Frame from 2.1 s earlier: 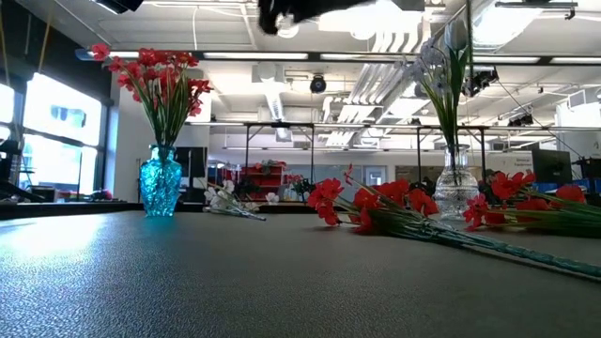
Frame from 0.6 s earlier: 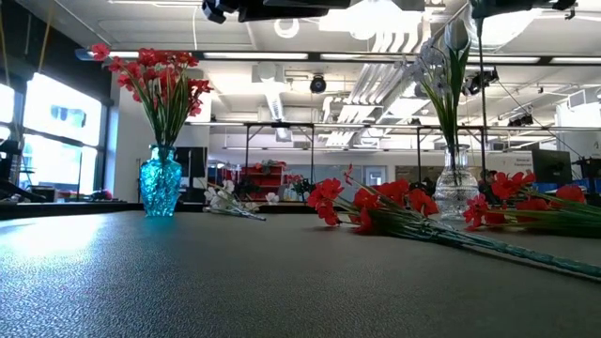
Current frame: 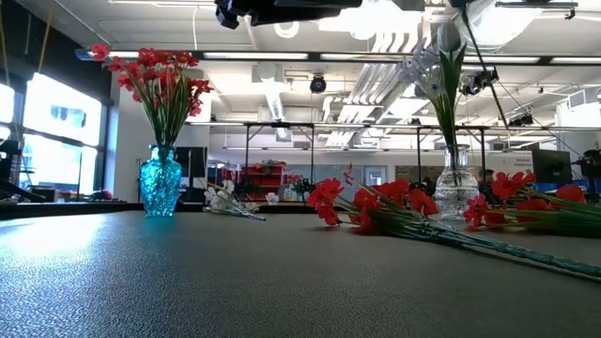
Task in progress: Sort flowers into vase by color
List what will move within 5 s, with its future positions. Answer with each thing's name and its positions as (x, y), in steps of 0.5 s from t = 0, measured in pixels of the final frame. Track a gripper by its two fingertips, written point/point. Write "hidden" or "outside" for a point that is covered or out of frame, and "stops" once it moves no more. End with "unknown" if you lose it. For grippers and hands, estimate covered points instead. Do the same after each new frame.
white tulip stem: (471, 36) (445, 45) (453, 70) (448, 96) (447, 96) (447, 106) stops
left gripper: (362, 3)/(342, 11) (364, 3)/(344, 11) (363, 1)/(344, 9) (362, 0)/(343, 8) outside (259, 105)/(278, 100) (252, 119)/(271, 114) (231, 163)/(251, 163) (225, 198)/(248, 201) (231, 212)/(250, 215) (217, 218)/(226, 218)
right gripper: (453, 6)/(459, 2) (438, 11)/(444, 8) (444, 37)/(453, 35) (445, 50)/(447, 43) (450, 23)/(439, 6) outside outside (355, 138)/(363, 142) (331, 121)/(345, 125) (315, 99)/(331, 104) (336, 87)/(343, 78)

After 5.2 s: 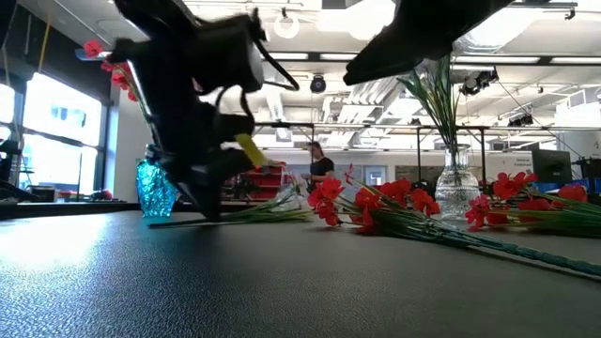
red flower bunch: (551, 208) (551, 208) (551, 208) (551, 208) (521, 201) (453, 81) (436, 35) (433, 19) (429, 17) (391, 12) (231, 17)
red flower bunch: (432, 226) (432, 226) (432, 226) (432, 226) (429, 227) (401, 226) (394, 226) stops
left gripper: (211, 221)/(217, 219) (219, 177)/(228, 174) (227, 132)/(238, 129) (235, 88)/(249, 84) (265, 85)/(272, 81) (309, 36)/(319, 23) (366, 12)/(364, 5) (416, 0)/(403, 0) (427, 0)/(421, 0) (396, 6)/(391, 5) (234, 36)/(230, 30)
right gripper: (345, 82)/(347, 68) (430, 126)/(432, 118) (516, 171)/(516, 168) (599, 216)/(599, 218) (581, 222)/(592, 224) (454, 71)/(461, 65) (431, 16)/(438, 12) (439, 0)/(447, 0) (439, 0)/(450, 1) (451, 0)/(468, 5) outside

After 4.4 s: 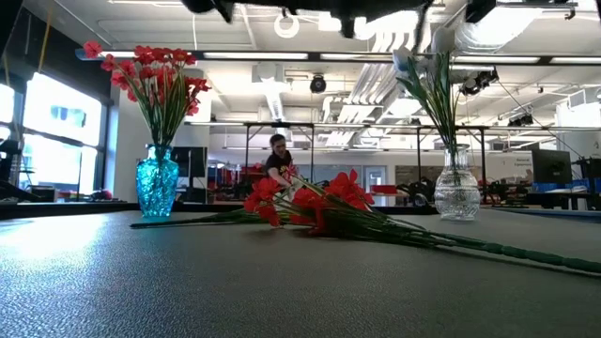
red flower bunch: (423, 11) (263, 16) (179, 45) (165, 65) (163, 82) (162, 91) (159, 93) (156, 101) (156, 110) (158, 118) (156, 116)
left gripper: (428, 0)/(424, 0) (266, 30)/(262, 25) (174, 51)/(180, 45) (161, 65)/(170, 60) (163, 77)/(173, 73) (151, 75)/(174, 71) (132, 42)/(171, 35) (141, 12)/(171, 11) (149, 36)/(165, 38) (147, 87)/(153, 84) (153, 43)/(159, 40)
right gripper: (451, 0)/(468, 5) outside (505, 16)/(513, 18) (505, 16)/(513, 18) (505, 17)/(513, 19) (504, 21)/(512, 23) (501, 28)/(510, 30) (499, 32)/(509, 33) (478, 19)/(488, 21) (447, 0)/(454, 0) (449, 32)/(459, 16)

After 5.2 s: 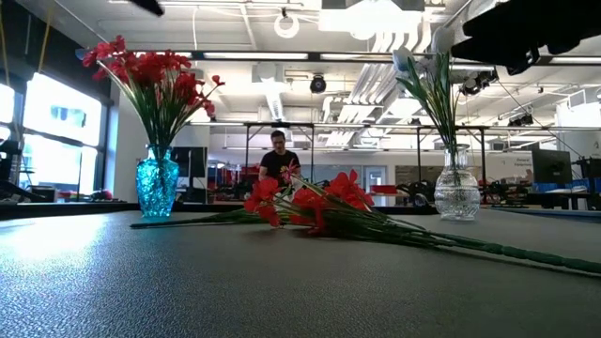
white flower bunch: (240, 211) (240, 211) (240, 211) (243, 211) (265, 177) (325, 65) (325, 26) (365, 27) (407, 30) (459, 37) (470, 55)
left gripper: (158, 16)/(163, 12) (194, 101)/(204, 98) (229, 186)/(245, 184) (239, 212)/(250, 210) (260, 188)/(266, 185) (320, 76)/(326, 70) (326, 21)/(334, 13) (312, 69)/(320, 60) (299, 110)/(308, 100) (290, 123)/(299, 112) (287, 128)/(296, 115)
right gripper: (451, 52)/(463, 27) (453, 51)/(467, 26) (456, 51)/(471, 26) (456, 47)/(471, 20) (448, 52)/(462, 25) (417, 60)/(425, 42) (375, 2)/(381, 1) (379, 10)/(386, 6) (394, 17)/(400, 11) (447, 24)/(454, 20) (459, 48)/(467, 47)

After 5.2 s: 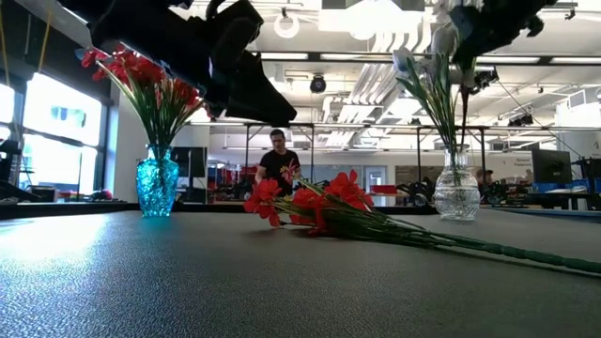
white flower bunch: (465, 66) (460, 89) (460, 107) (461, 109) (461, 112) (460, 119) stops
red flower bunch: (394, 226) (394, 226) (394, 226) (394, 226) (394, 226) (394, 226) (394, 226) (394, 226) (394, 226) (392, 224) (384, 200)
left gripper: (287, 128)/(297, 115) (287, 128)/(297, 115) (287, 128)/(297, 115) (287, 128)/(297, 115) (287, 126)/(297, 113) (285, 123)/(296, 109) (269, 114)/(276, 102) (262, 104)/(268, 93) (268, 97)/(277, 84) (273, 90)/(284, 75) (269, 83)/(279, 69)
right gripper: (453, 62)/(461, 62) (451, 78)/(461, 80) (447, 37)/(464, 77) (452, 19)/(462, 48) (454, 34)/(466, 37) (449, 45)/(457, 47) (437, 23)/(445, 23) (414, 56)/(426, 56) (386, 140)/(403, 143) (367, 210)/(386, 215) (378, 208)/(392, 211)

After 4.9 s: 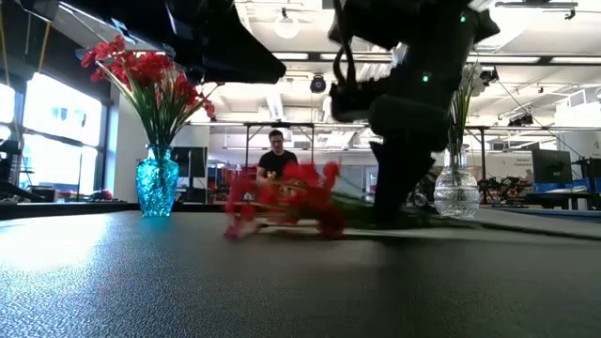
red flower bunch: (380, 214) (399, 143) (431, 26) (435, 24) (441, 23) (437, 21) (434, 21) (418, 21) (379, 21) (234, 19) (163, 35)
left gripper: (276, 84)/(286, 69) (241, 80)/(248, 69) (329, 0)/(333, 0) (392, 0)/(390, 0) (438, 9)/(432, 2) (430, 33)/(432, 12) (422, 1)/(417, 0) (418, 7)/(413, 3) (387, 28)/(388, 21) (238, 30)/(244, 23) (163, 47)/(169, 40)
right gripper: (377, 225)/(391, 226) (382, 141)/(396, 148) (432, 38)/(440, 39) (429, 34)/(438, 36) (428, 33)/(438, 34) (428, 31)/(438, 33) (429, 30)/(438, 32) (432, 36)/(442, 38) (445, 39)/(454, 42) (466, 48)/(475, 49) (469, 51)/(478, 53)

